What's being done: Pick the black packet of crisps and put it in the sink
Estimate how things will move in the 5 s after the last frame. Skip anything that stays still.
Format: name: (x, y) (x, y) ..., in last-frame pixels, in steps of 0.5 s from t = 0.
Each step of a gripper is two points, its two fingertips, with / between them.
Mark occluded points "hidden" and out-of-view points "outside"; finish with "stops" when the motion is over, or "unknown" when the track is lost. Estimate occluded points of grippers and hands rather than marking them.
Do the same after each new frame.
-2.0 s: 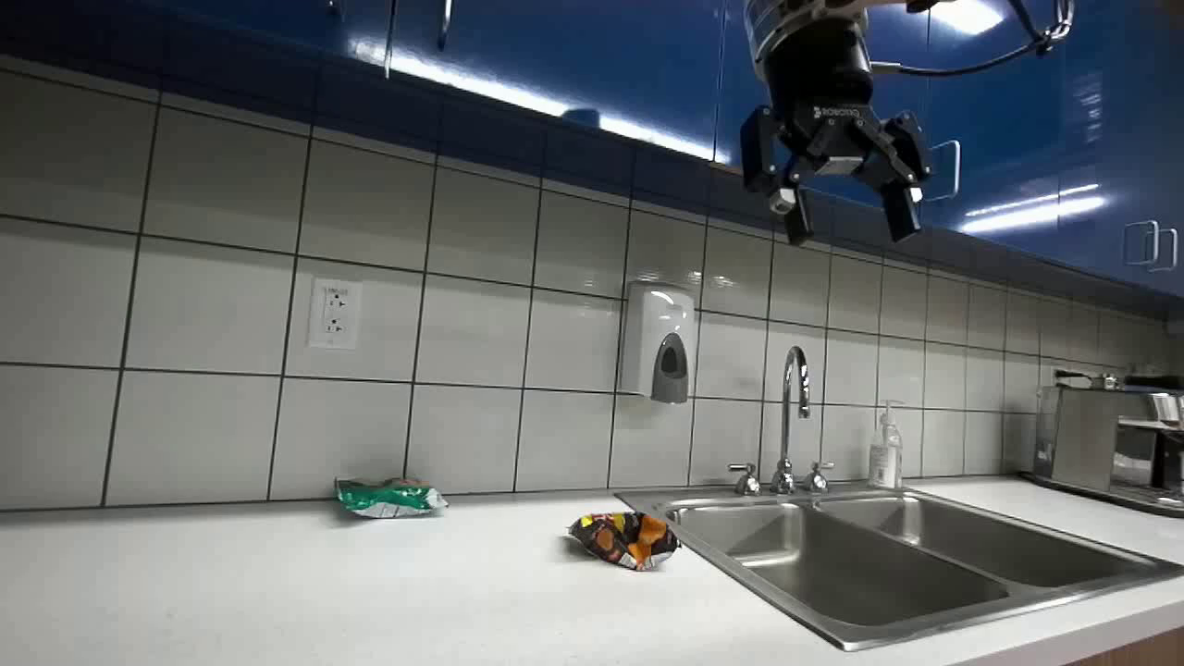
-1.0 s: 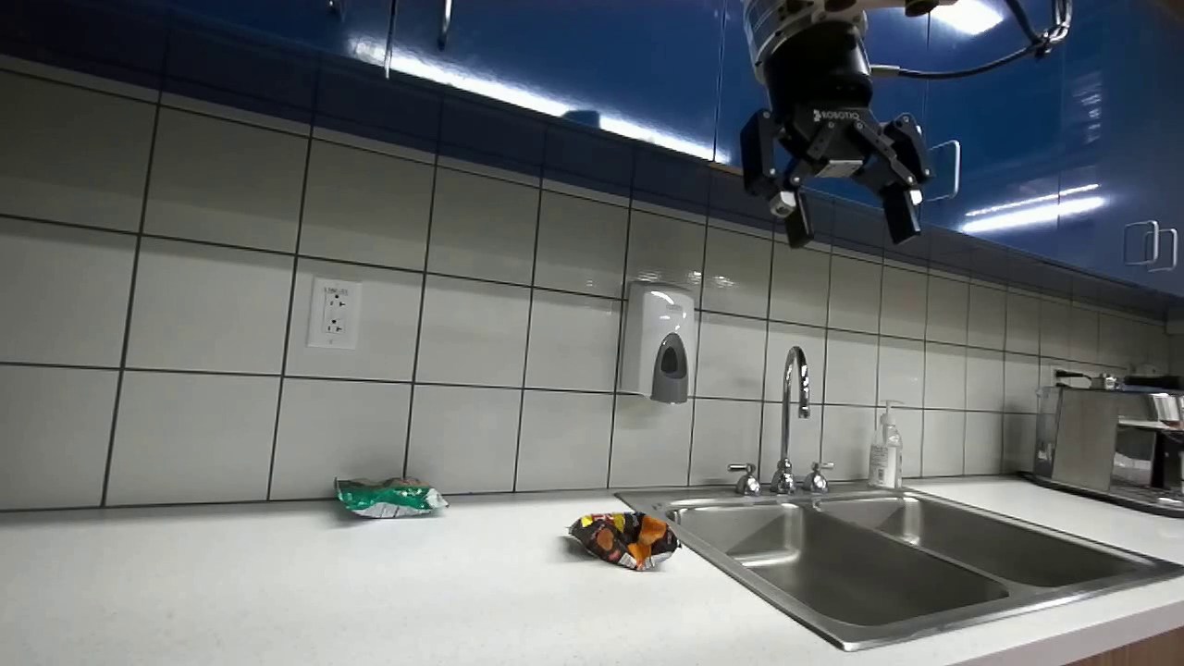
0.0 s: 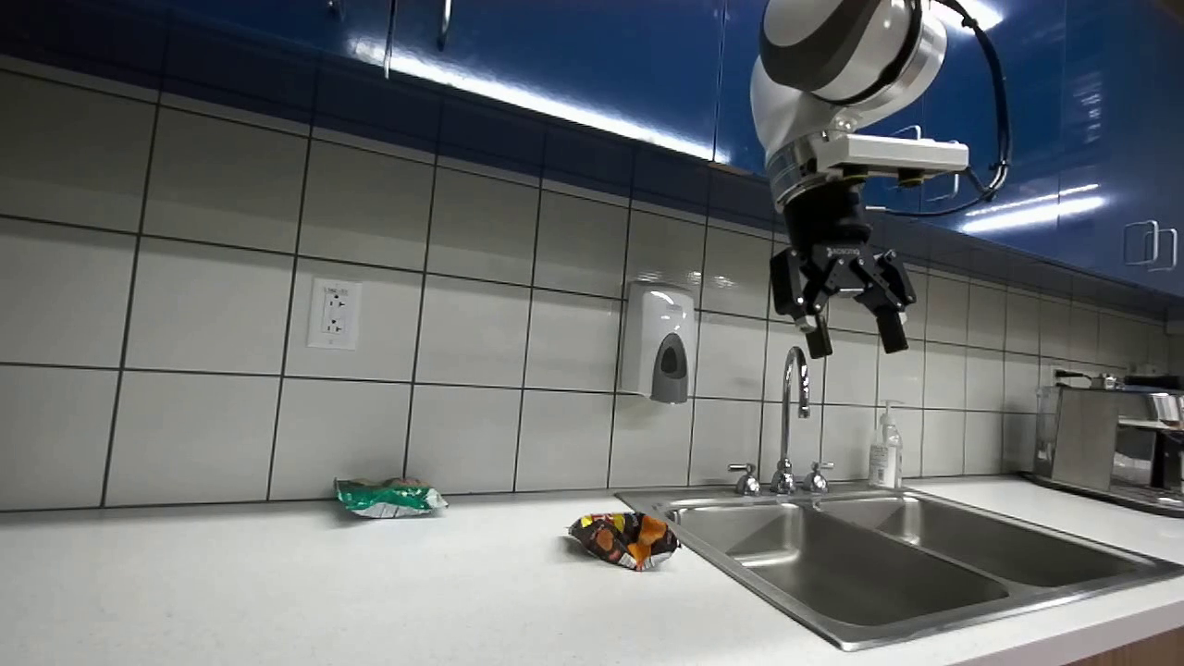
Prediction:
gripper: (892, 352)/(827, 357) (870, 394)/(816, 397) (854, 424)/(817, 430) (822, 439)/(793, 446) (794, 455)/(767, 463) (752, 456)/(733, 467) (734, 476)/(718, 488) (708, 475)/(694, 488) (696, 474)/(682, 487) (696, 475)/(682, 488) (688, 500)/(674, 515)

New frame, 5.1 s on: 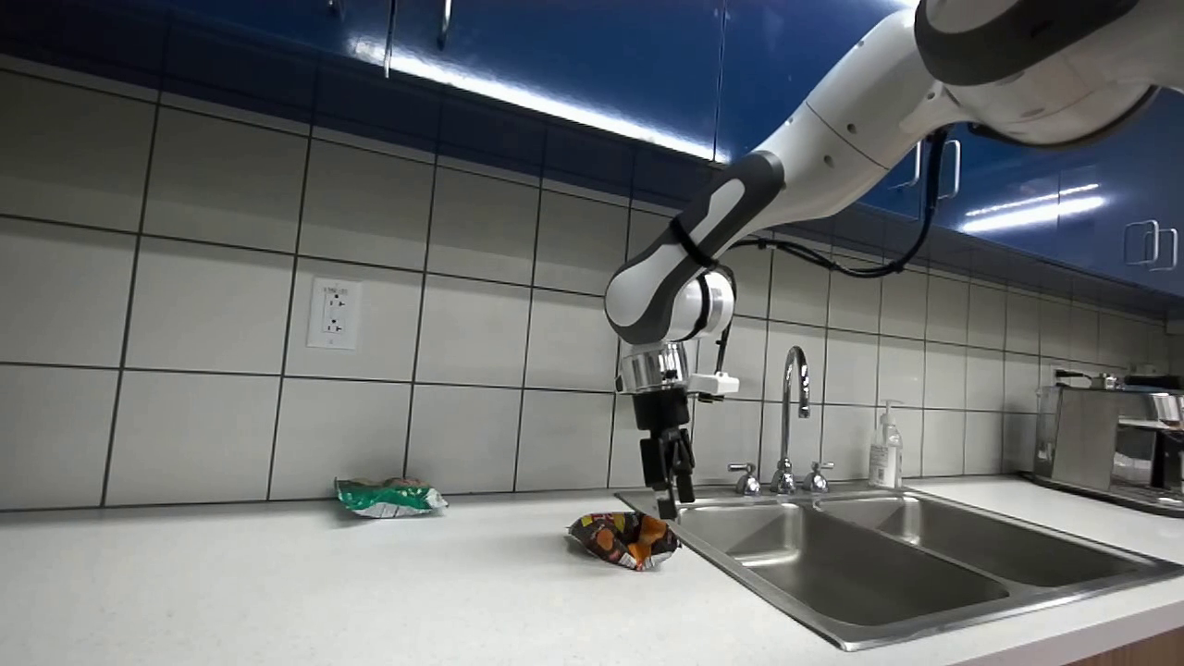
black crisp packet: (623, 540) (623, 540) (623, 540) (622, 540) (636, 532) (654, 521) (676, 513) (721, 522) (769, 530) (822, 544) (843, 575)
gripper: (686, 502)/(672, 517) (672, 509)/(660, 527) (651, 513)/(640, 530) (644, 527)/(640, 535) (641, 531)/(641, 531) (653, 518)/(653, 518) (696, 505)/(696, 505) (738, 515)/(738, 515) (788, 521)/(787, 522) (847, 532)/(846, 532) (891, 560)/(890, 561)

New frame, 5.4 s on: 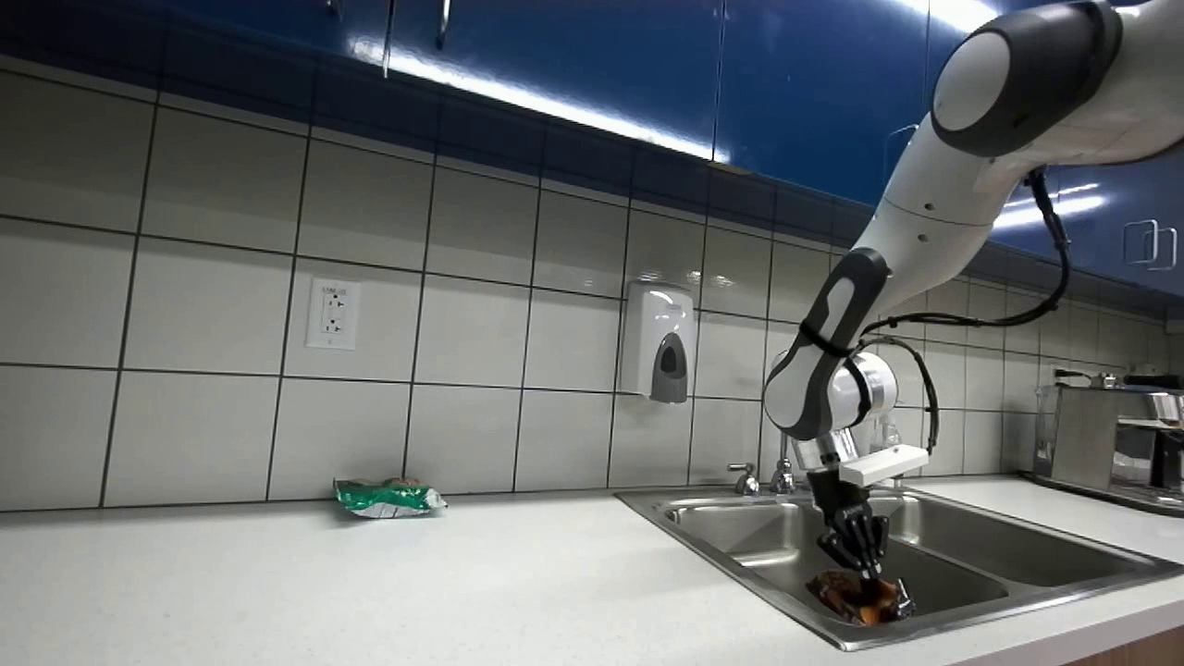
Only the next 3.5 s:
black crisp packet: (860, 599) (849, 617) (842, 631) stops
gripper: (876, 595)/(876, 595) (860, 613)/(860, 614) (862, 607)/(848, 616) (844, 560)/(812, 581) (824, 499)/(788, 518) (826, 490)/(782, 508) (822, 512)/(769, 530) (822, 518)/(765, 536)

